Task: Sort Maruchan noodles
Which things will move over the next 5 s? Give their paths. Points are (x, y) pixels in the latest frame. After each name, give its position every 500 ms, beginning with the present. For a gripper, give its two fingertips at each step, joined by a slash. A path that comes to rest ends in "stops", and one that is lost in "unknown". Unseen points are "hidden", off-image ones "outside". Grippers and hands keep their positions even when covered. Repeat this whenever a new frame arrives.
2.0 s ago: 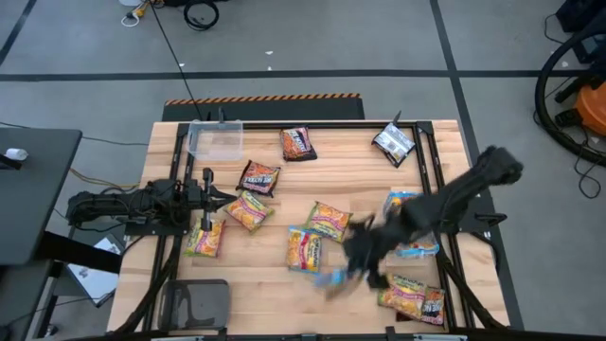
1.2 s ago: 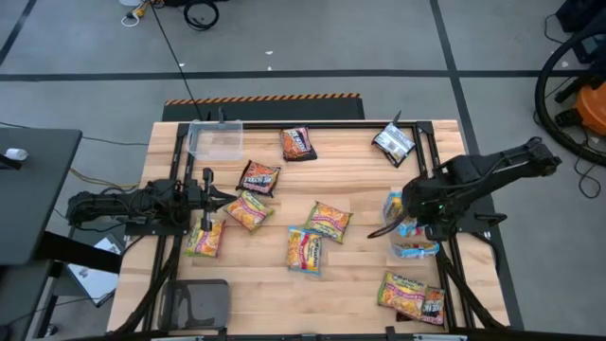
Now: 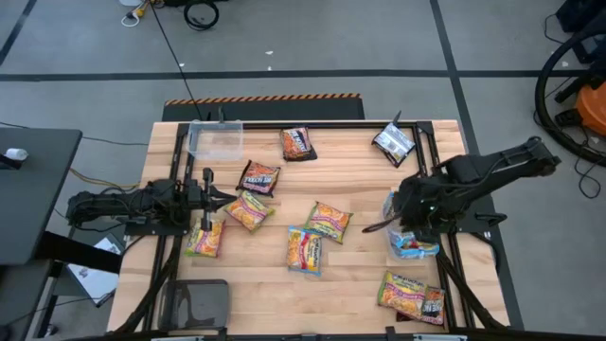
blue noodle packet: (304, 251) (304, 251) (304, 251) (304, 252) (304, 268) (309, 253) (380, 228) (412, 212) (415, 212) (408, 225) (408, 227)
robot's right gripper: (403, 234)/(401, 228) (337, 241)/(337, 234) (311, 235)/(313, 227) (305, 236)/(305, 226) (309, 253)/(308, 245) (313, 238)/(313, 238) (380, 221)/(380, 220) (422, 199)/(422, 199) (415, 214)/(415, 214) (402, 226)/(401, 219) (341, 213)/(340, 201)

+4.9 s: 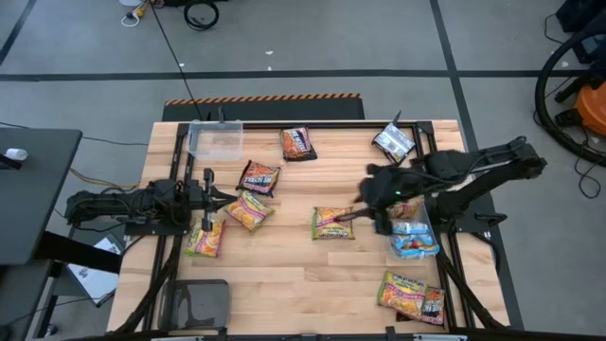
black and orange noodle packet: (259, 178) (259, 178) (259, 178) (259, 178) (259, 178) (258, 178) (256, 176) (261, 175) (228, 146) (218, 138) (210, 136)
robot's left gripper: (238, 198)/(238, 199) (233, 189)/(232, 190) (252, 185)/(252, 186) (286, 180)/(287, 181) (282, 181)/(288, 188) (276, 179)/(282, 186) (270, 180)/(274, 183) (261, 172)/(262, 172) (225, 141)/(225, 141) (210, 120)/(210, 120) (203, 124)/(204, 124)
robot's right gripper: (355, 215)/(354, 203) (311, 210)/(312, 199) (313, 189)/(315, 178) (335, 184)/(337, 171) (353, 188)/(355, 176) (353, 189)/(356, 177) (354, 190)/(356, 178) (359, 189)/(360, 176) (366, 190)/(365, 177) (364, 180)/(365, 167) (362, 164)/(365, 152)

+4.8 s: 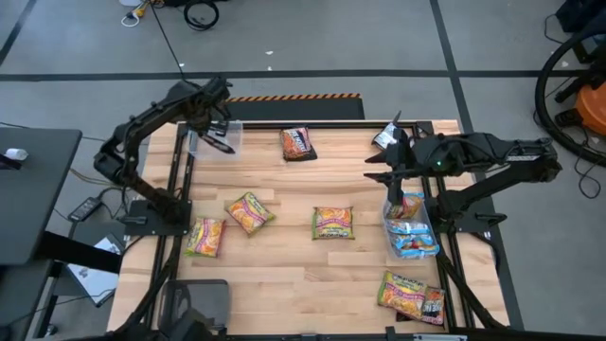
black and orange noodle packet: (216, 138) (200, 132) (200, 134) (200, 137) stops
robot's left gripper: (200, 129)/(200, 129) (200, 115)/(200, 115) (199, 119)/(200, 119) (200, 121)/(200, 121) (199, 128)/(200, 128) (193, 130)/(197, 133) (191, 127)/(198, 131) (279, 129)/(285, 133) (302, 156)/(309, 163) (298, 153)/(303, 161) (284, 161)/(285, 161)
robot's right gripper: (364, 174)/(365, 162) (361, 155)/(365, 143) (361, 156)/(364, 145) (361, 156)/(364, 145) (361, 156)/(364, 145) (361, 157)/(364, 145) (360, 163)/(362, 152) (362, 164)/(364, 153) (365, 163)/(368, 152) stops

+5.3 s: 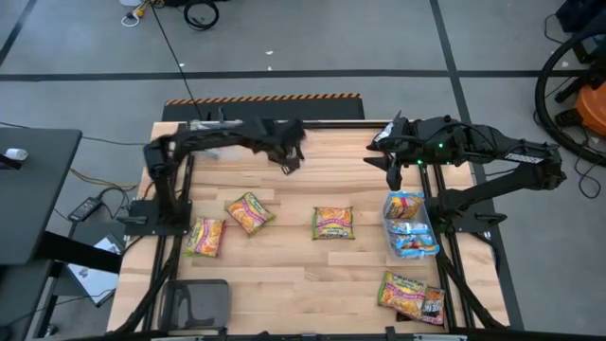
black and orange noodle packet: (286, 147) (288, 149) (286, 148) (283, 148) (276, 148) (209, 134) (222, 139) stops
robot's left gripper: (284, 149)/(284, 149) (281, 149)/(283, 155) (281, 150)/(282, 159) (281, 154)/(281, 155) (268, 139)/(268, 139) (217, 126)/(217, 126) (234, 129)/(234, 129) (214, 136)/(215, 136) (208, 135)/(209, 135) (204, 140)/(207, 141) (213, 144)/(214, 144)
robot's right gripper: (363, 160)/(366, 149) (362, 162)/(365, 151) (358, 165)/(361, 154) (354, 165)/(358, 154) (355, 166)/(357, 154) (355, 171)/(356, 160) (355, 172)/(357, 160) (355, 169)/(357, 158) (354, 165)/(356, 153) (354, 156)/(358, 146) (358, 159)/(361, 149)

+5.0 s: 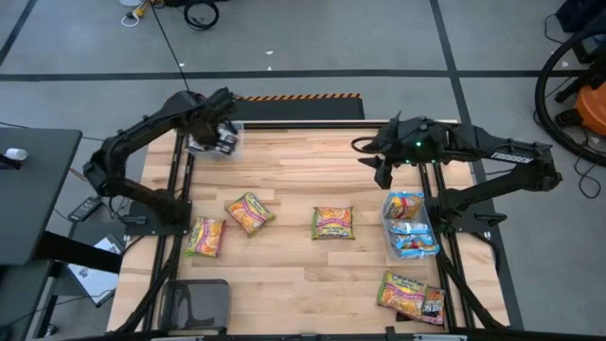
silver and black noodle packet: (394, 144) (393, 144) (393, 145) (325, 165) (318, 168) (313, 170) (313, 170) (313, 169) (311, 165) (308, 159) (305, 152)
robot's left gripper: (213, 144)/(214, 144) (270, 135)/(273, 137) (266, 171)/(270, 179) (255, 162)/(260, 169) (287, 159)/(294, 167) (324, 156)/(330, 164) (318, 173)/(323, 183) (322, 176)/(326, 185) (320, 171)/(326, 185) (313, 158)/(318, 169) (311, 158)/(314, 163)
robot's right gripper: (358, 159)/(361, 149) (376, 147)/(385, 142) (387, 142)/(395, 142) (328, 146)/(334, 145) (330, 139)/(336, 135) (377, 154)/(384, 149) (387, 151)/(394, 146) (386, 152)/(393, 147) (384, 154)/(391, 149) (382, 152)/(389, 147) (379, 151)/(387, 146)

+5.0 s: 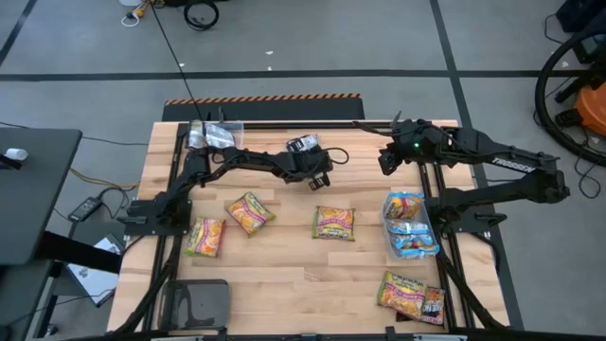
silver and black noodle packet: (305, 152) (254, 129) (214, 116) (227, 128) (226, 129) (225, 119) (226, 134) stops
robot's left gripper: (311, 158)/(314, 163) (298, 145)/(298, 146) (227, 103)/(227, 103) (240, 120)/(240, 120) (225, 117)/(226, 117) (228, 113)/(228, 113) (230, 123)/(232, 122) (236, 125)/(237, 125) (243, 126)/(252, 128) (238, 133)/(248, 135) (241, 134)/(242, 134)
robot's right gripper: (379, 151)/(387, 146) (379, 150)/(386, 145) (375, 149)/(381, 144) (372, 156)/(378, 151) (371, 156)/(378, 151) (371, 156)/(377, 151) (367, 159)/(373, 154) (362, 165)/(368, 160) (360, 165)/(366, 159) (362, 169)/(367, 162) (362, 170)/(368, 164)

